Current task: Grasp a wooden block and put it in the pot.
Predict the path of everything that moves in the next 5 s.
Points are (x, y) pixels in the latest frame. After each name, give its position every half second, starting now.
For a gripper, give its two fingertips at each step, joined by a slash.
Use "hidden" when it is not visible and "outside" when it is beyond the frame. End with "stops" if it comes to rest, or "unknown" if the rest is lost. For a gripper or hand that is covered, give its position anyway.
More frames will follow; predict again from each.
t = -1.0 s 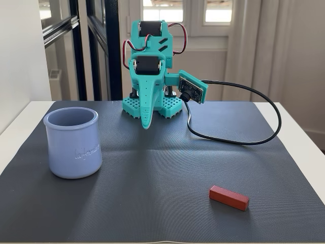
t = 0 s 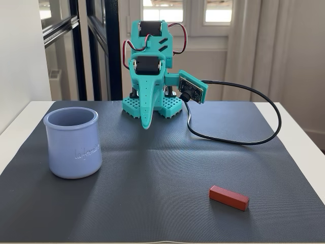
red wooden block: (229, 198) (229, 198) (229, 198) (229, 199) (230, 201) (215, 186) (137, 122) (85, 102) (74, 101) hidden hidden
gripper: (146, 126)/(146, 126) (170, 116)/(170, 116) (228, 141)/(224, 141) (244, 182)/(234, 186) (235, 202)/(222, 206) (235, 197)/(231, 199) (140, 124)/(134, 123) (79, 97)/(73, 95) (79, 105)/(73, 103) (81, 104)/(80, 103) (125, 77)/(125, 76)

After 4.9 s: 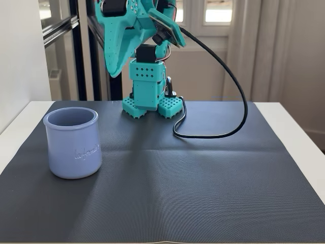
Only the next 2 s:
gripper: (114, 75)/(114, 75) (141, 104)/(141, 104) (155, 124)/(155, 124) (158, 126)/(158, 126) (158, 126)/(158, 126)

